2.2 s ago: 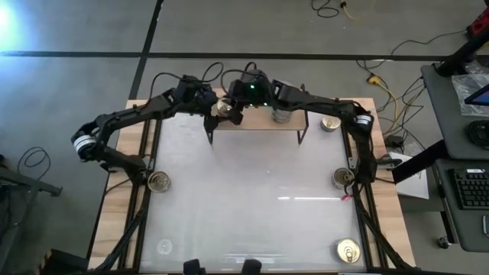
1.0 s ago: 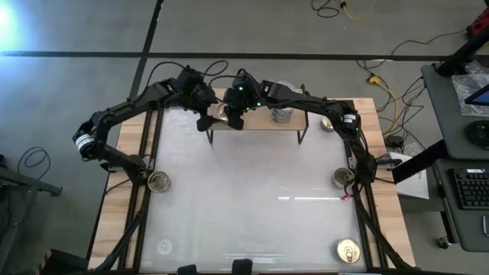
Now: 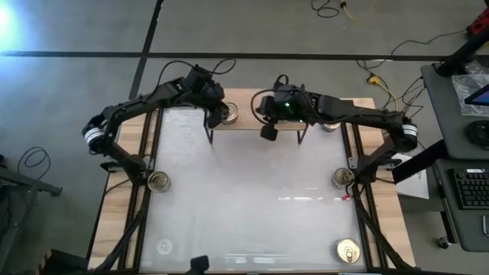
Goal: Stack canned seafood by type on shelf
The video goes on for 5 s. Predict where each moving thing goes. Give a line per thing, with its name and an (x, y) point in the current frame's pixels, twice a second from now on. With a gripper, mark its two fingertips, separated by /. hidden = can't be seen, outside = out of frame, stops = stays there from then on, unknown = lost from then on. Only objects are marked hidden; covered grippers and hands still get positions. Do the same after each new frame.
short gold pull-tab can: (228, 113) (227, 105) (226, 98) stops
robot's left gripper: (228, 109)/(228, 110) (234, 101)/(234, 101) (229, 91)/(229, 91) (228, 92)/(228, 92) (229, 95)/(229, 95) (226, 92)/(226, 92) (227, 97)/(227, 97) (228, 95)/(228, 95) (228, 92)/(228, 92) (223, 152)/(223, 152) (180, 192)/(180, 192)
robot's right gripper: (256, 109)/(256, 109) (265, 112)/(265, 112) (266, 115)/(266, 115) (265, 115)/(265, 115) (265, 115)/(265, 115) (265, 116)/(265, 116) (265, 116)/(265, 116) (265, 116)/(266, 116) (265, 117)/(265, 117) (263, 126)/(263, 126) (262, 181)/(262, 181)

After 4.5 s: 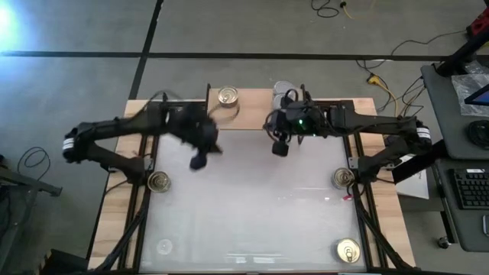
short gold pull-tab can: (159, 182) (159, 182) (159, 182) (160, 182) (179, 184) (210, 193) (218, 206) stops
robot's left gripper: (223, 152)/(223, 152) (180, 192)/(180, 192) (165, 181)/(165, 181) (158, 183)/(158, 183) (176, 181)/(176, 181) (211, 204)/(211, 204) (198, 215)/(199, 216) (200, 211)/(206, 223) (206, 207)/(216, 224) (208, 202)/(218, 219) (211, 204)/(219, 221)
robot's right gripper: (263, 126)/(263, 126) (262, 181)/(262, 181) (270, 220)/(270, 220) (271, 235)/(271, 235) (270, 234)/(270, 234) (262, 216)/(262, 216) (253, 198)/(253, 198) (249, 201)/(249, 201) (245, 197)/(245, 197) (227, 196)/(227, 196) (219, 202)/(219, 202)

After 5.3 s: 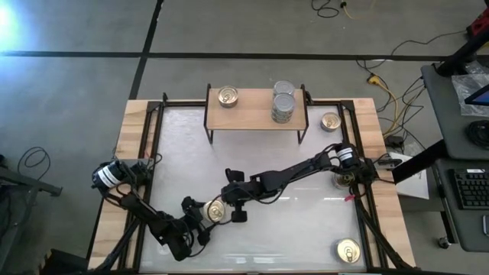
short gold pull-tab can: (215, 211) (215, 215) (217, 211) (218, 208) (218, 207) (218, 208) (219, 211) (220, 210) (222, 209) (221, 173) (220, 138)
robot's left gripper: (210, 205)/(218, 223) (207, 210)/(214, 229) (197, 200)/(207, 217) (196, 206)/(204, 224) (206, 204)/(215, 221) (213, 201)/(223, 217) (218, 203)/(227, 221) (220, 202)/(228, 220) (220, 202)/(228, 220) (214, 175)/(221, 194) (220, 132)/(222, 151)
robot's right gripper: (224, 201)/(224, 201) (228, 204)/(228, 204) (228, 218)/(228, 218) (232, 215)/(232, 215) (231, 205)/(231, 205) (228, 205)/(228, 204) (229, 208)/(229, 208) (230, 208)/(230, 208) (233, 206)/(233, 206) (246, 171)/(246, 171) (237, 147)/(237, 147)

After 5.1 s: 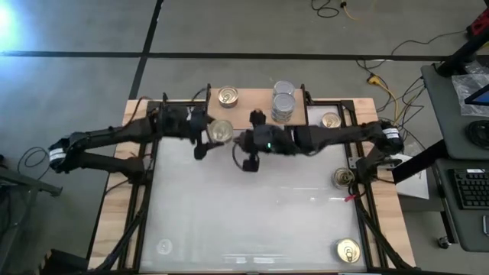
short gold pull-tab can: (220, 131) (228, 119) (231, 115) (230, 115) stops
robot's left gripper: (222, 125)/(223, 144) (229, 112)/(229, 131) (230, 110)/(232, 128) (225, 110)/(229, 128) (220, 105)/(225, 124) (221, 96)/(229, 114) (214, 94)/(223, 111) (212, 93)/(221, 112) (211, 92)/(221, 110) stops
robot's right gripper: (235, 141)/(235, 141) (230, 125)/(230, 124) (231, 119)/(231, 119) (231, 118)/(231, 118) (228, 117)/(228, 117) (233, 105)/(233, 105) (251, 102)/(251, 102) (252, 103)/(252, 103) stops

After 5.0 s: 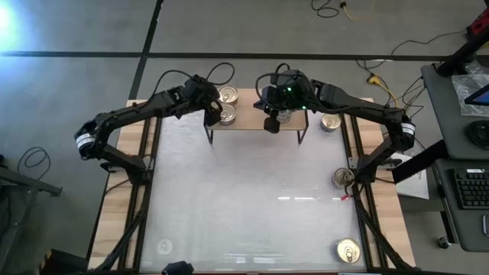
robot's left gripper: (210, 89)/(219, 107) (218, 94)/(226, 112) (220, 94)/(228, 112) (218, 94)/(226, 112) (219, 95)/(227, 113) (220, 96)/(228, 115) (220, 95)/(227, 113) (230, 98)/(236, 119) (232, 149)/(230, 175) (233, 185)/(229, 210) (249, 214)/(246, 239)
robot's right gripper: (254, 106)/(254, 105) (255, 106)/(255, 106) (255, 106)/(255, 106) (255, 106)/(255, 106) (255, 107)/(255, 107) (256, 107)/(256, 107) (256, 107)/(256, 107) (254, 114)/(254, 114) (258, 166)/(258, 166) (272, 209)/(272, 209) (314, 224)/(314, 224)

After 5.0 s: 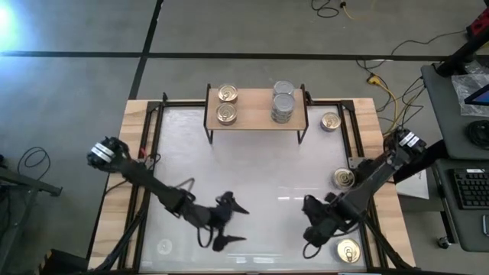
short gold pull-tab can: (348, 251) (347, 250) (344, 247) hidden (312, 231) (299, 233) (278, 236) (274, 231) (272, 227) (267, 229) (267, 229)
robot's left gripper: (249, 214)/(246, 239) (253, 231)/(249, 256) (254, 228)/(251, 253) (252, 222)/(251, 246) (255, 217)/(255, 241) (257, 220)/(259, 243) (260, 227)/(261, 249) (263, 214)/(267, 236) (254, 218)/(258, 239) (260, 222)/(265, 244) (257, 223)/(259, 245)
robot's right gripper: (314, 224)/(314, 224) (344, 256)/(344, 256) (324, 241)/(324, 241) (299, 233)/(299, 233) (331, 238)/(331, 238) (300, 230)/(300, 230) (287, 238)/(287, 238) (289, 238)/(289, 238) (287, 230)/(287, 230) (275, 241)/(275, 241) (282, 234)/(282, 234)

